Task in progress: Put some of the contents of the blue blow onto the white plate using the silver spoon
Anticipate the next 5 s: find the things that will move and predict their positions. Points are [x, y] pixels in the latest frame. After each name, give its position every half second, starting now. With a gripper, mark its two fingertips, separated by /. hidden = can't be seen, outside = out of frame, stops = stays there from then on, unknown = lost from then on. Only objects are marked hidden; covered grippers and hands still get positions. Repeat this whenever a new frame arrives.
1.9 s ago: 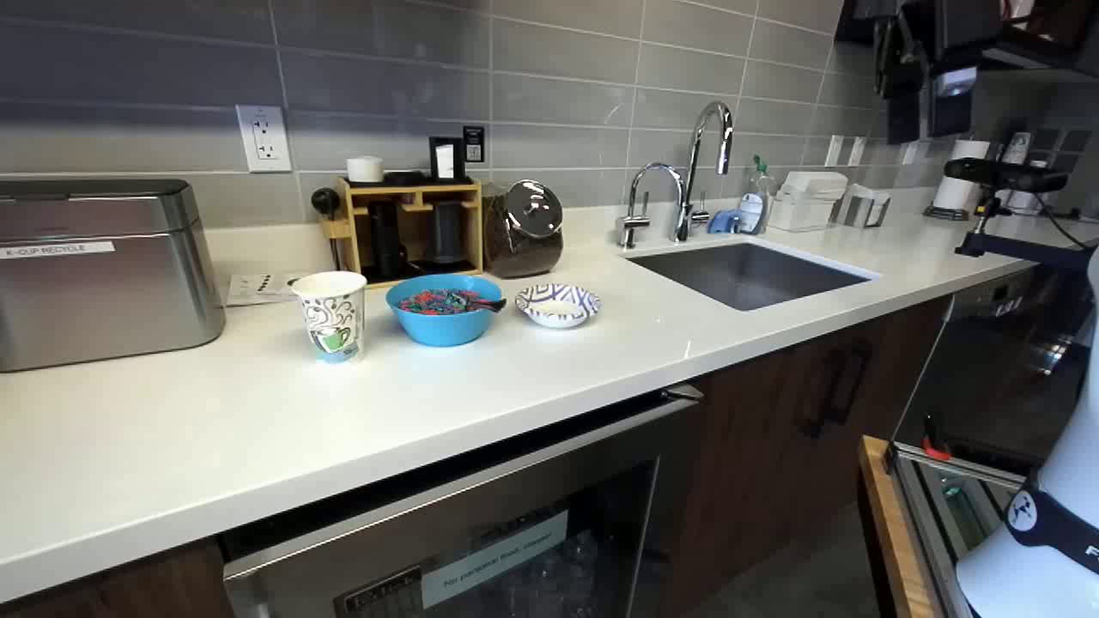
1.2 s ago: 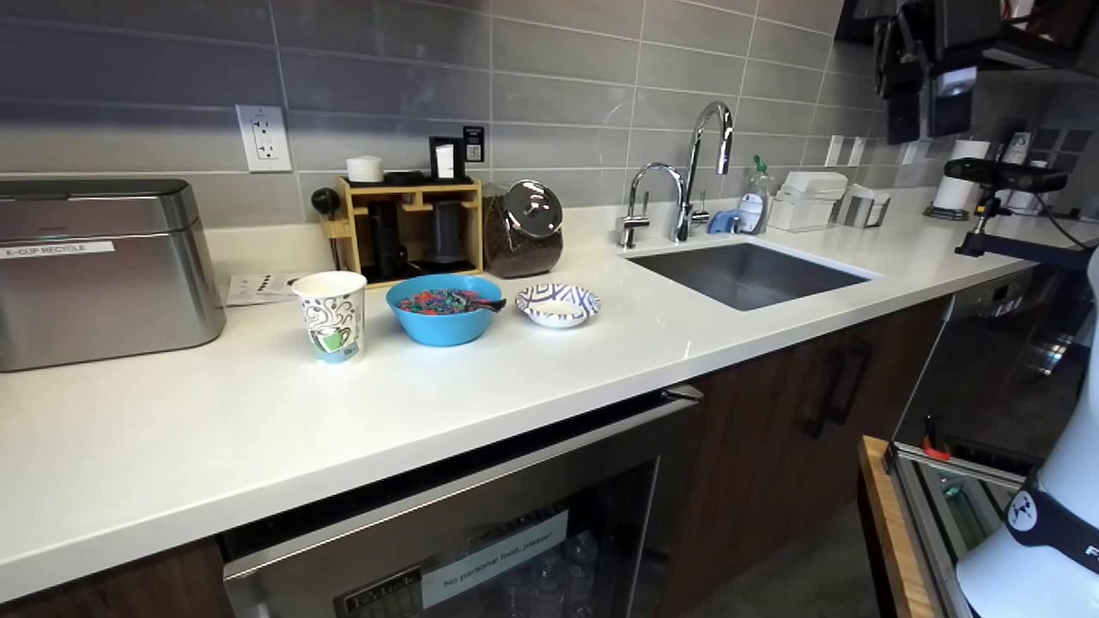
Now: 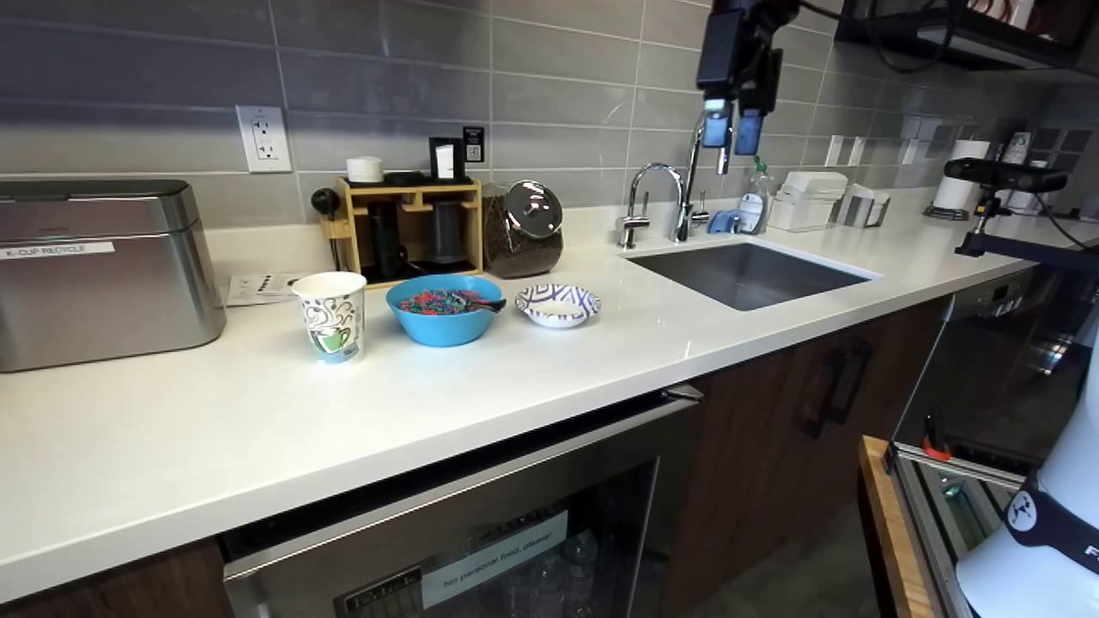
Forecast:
gripper: [747, 155]/[720, 150] [613, 191]/[558, 174] [546, 246]/[491, 222] [544, 241]/[490, 217] [535, 268]/[483, 246] [515, 300]/[465, 276] [497, 316]/[462, 297] [494, 325]/[477, 316] [506, 322]/[482, 309] [498, 317]/[485, 310] [495, 317]/[488, 313]

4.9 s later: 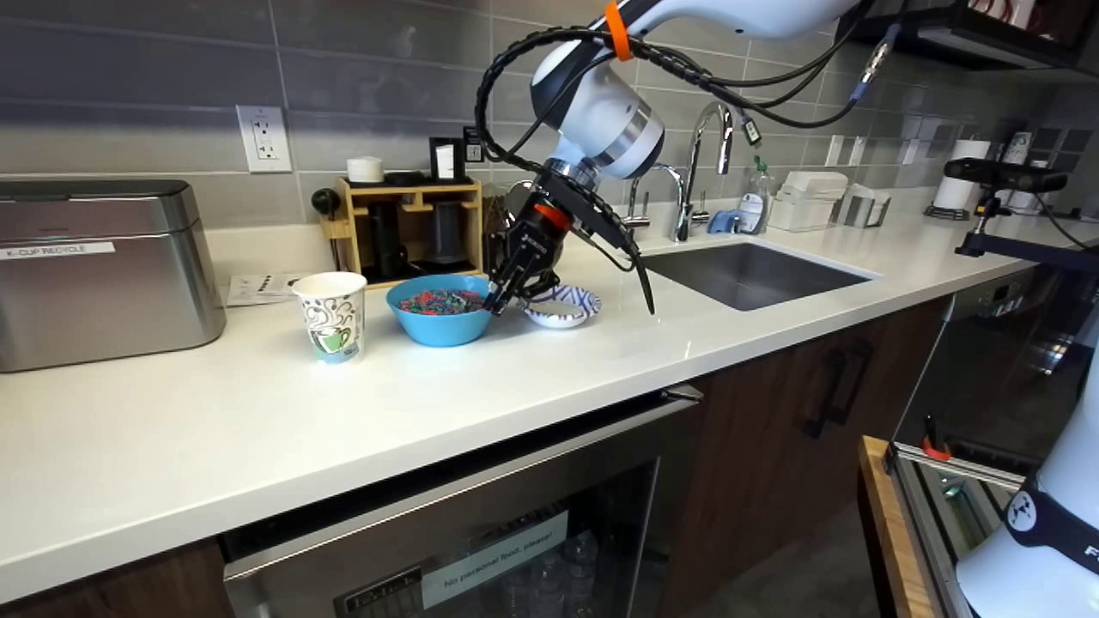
silver spoon: [465, 302] [465, 302] [464, 301] [464, 300] [469, 299] [480, 283] [498, 272] [527, 271] [555, 270] [569, 275] [577, 281]
gripper: [496, 317]/[487, 312] [493, 316]/[490, 314] [496, 313]/[493, 312] [493, 306]/[491, 304] [499, 305]/[497, 303] [516, 295]/[515, 293] [529, 274]/[528, 271] [552, 261]/[552, 258] [595, 281]/[595, 278] [612, 275]/[612, 272] [607, 290]/[607, 288]

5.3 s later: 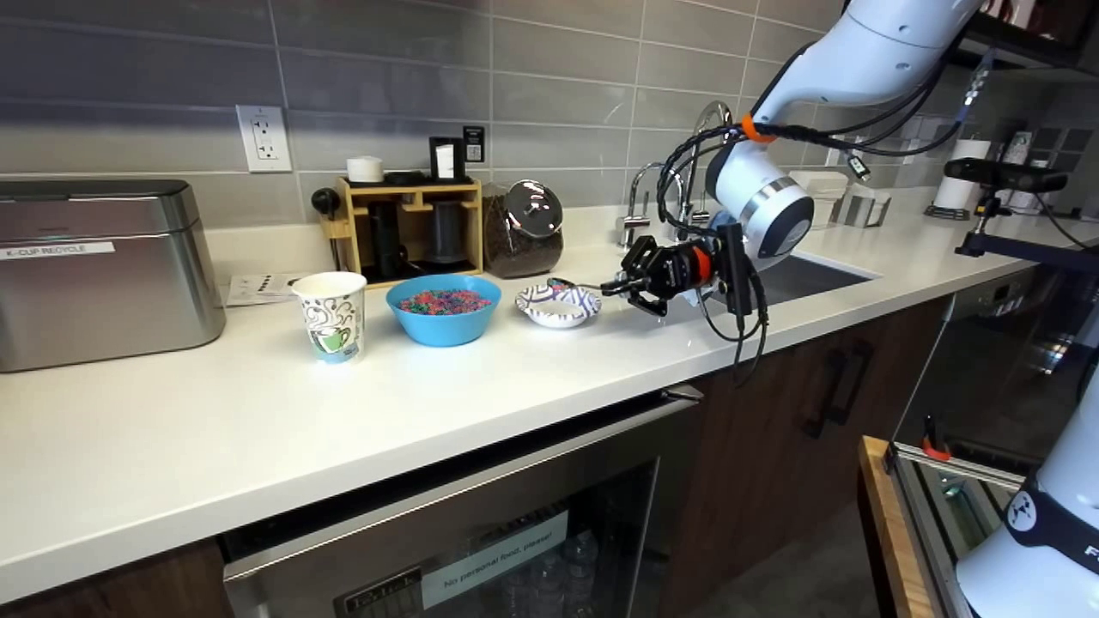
silver spoon: [580, 285] [577, 294] [575, 302] [583, 301] [580, 294] [562, 279] [544, 264] [526, 258] [513, 259] [503, 265] [500, 276]
gripper: [605, 296]/[605, 293] [594, 301]/[593, 298] [588, 309]/[587, 307] [597, 311]/[595, 309] [609, 310]/[607, 309] [610, 291]/[608, 290] [585, 263]/[583, 262] [572, 279]/[570, 278] [558, 267]/[557, 267] [544, 274]/[542, 274] [540, 281]/[538, 282]

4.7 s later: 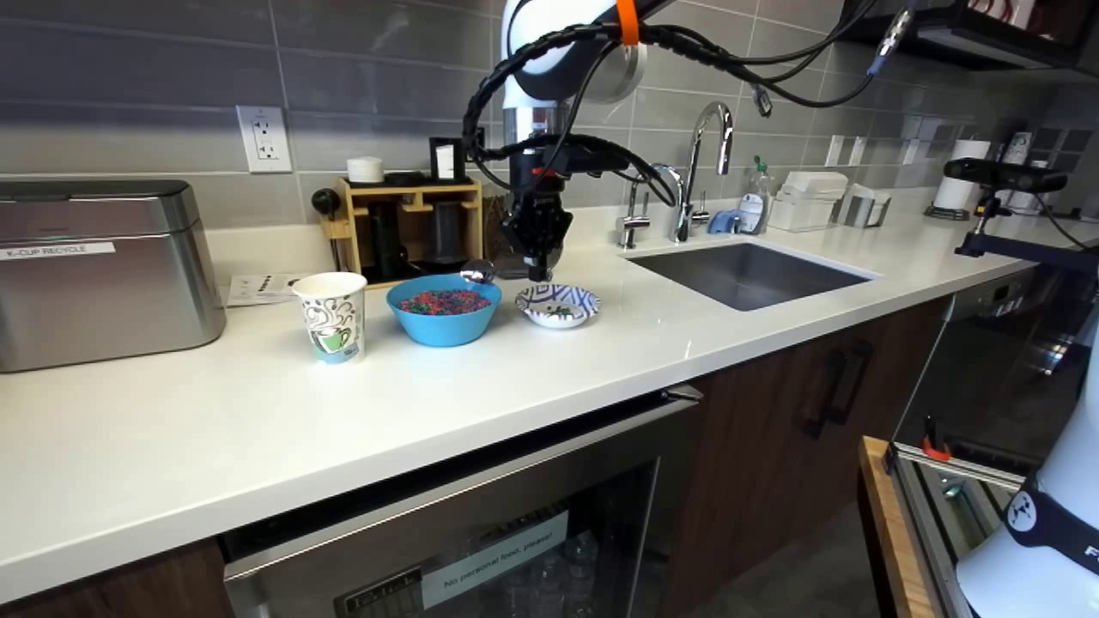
silver spoon: [500, 273] [499, 278] [495, 283] [486, 290] [478, 296] [474, 297] [471, 299] [469, 300] [472, 289] [477, 282] [494, 258]
gripper: [540, 279]/[538, 280] [542, 281]/[540, 282] [538, 283]/[536, 284] [527, 289]/[525, 291] [519, 295]/[517, 295] [515, 300]/[513, 300] [501, 312]/[499, 311] [502, 308]/[500, 307] [510, 297]/[509, 295] [517, 294]/[515, 293] [534, 271]/[533, 268]

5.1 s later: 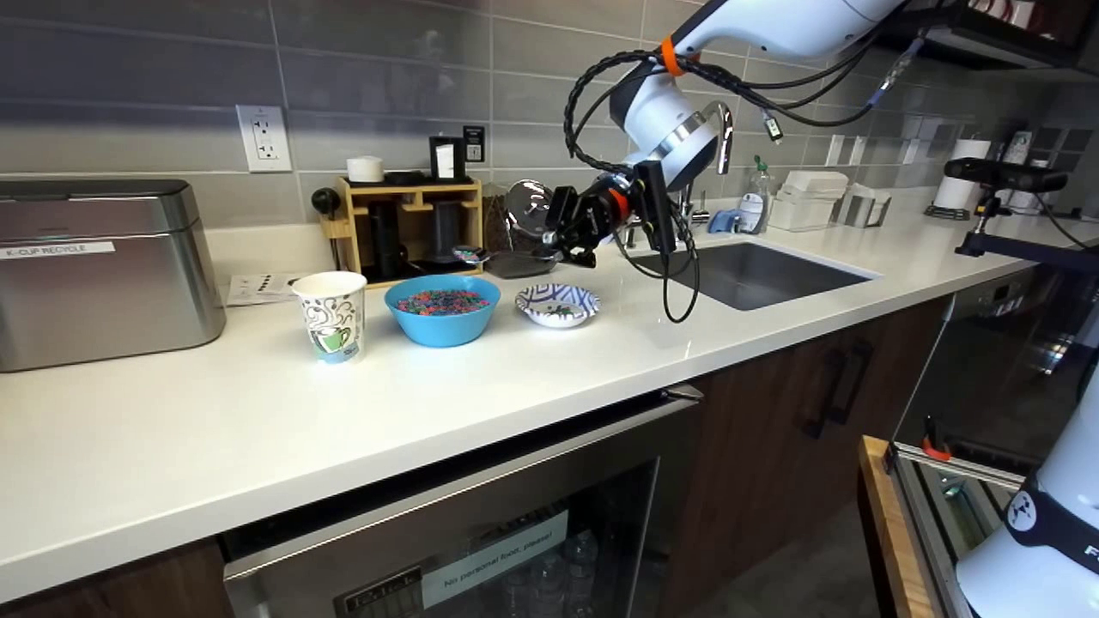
silver spoon: [496, 254] [540, 249] [568, 262] [588, 284] [583, 299] [581, 300] [588, 295] [587, 291] [575, 289] [570, 297] [573, 304]
gripper: [540, 265]/[539, 262] [589, 251]/[589, 248] [612, 266]/[611, 263] [614, 291]/[613, 289] [602, 306]/[600, 304] [601, 312]/[598, 311] [618, 314]/[616, 313] [604, 299]/[602, 298] [588, 300]/[586, 298] [590, 306]/[588, 304] [594, 316]/[593, 314]

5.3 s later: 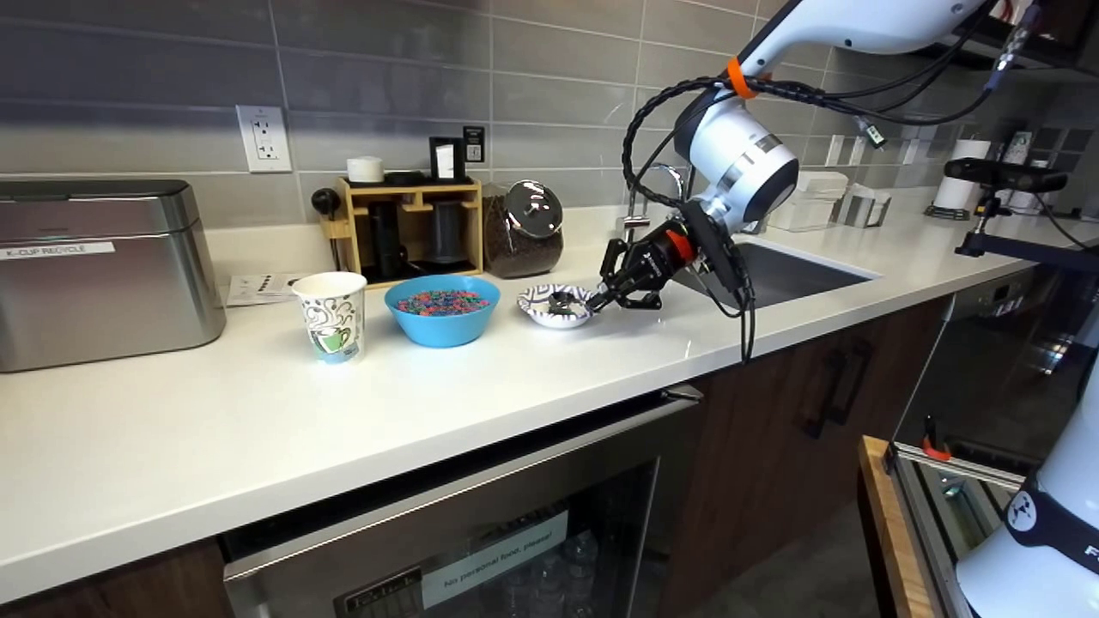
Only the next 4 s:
gripper: [592, 313]/[590, 310] [589, 318]/[588, 315] [591, 323]/[589, 321] [590, 315]/[589, 313] [590, 318]/[589, 315] [588, 322]/[587, 320] [589, 329]/[583, 318] [601, 339]/[584, 304] [629, 301]/[592, 263]

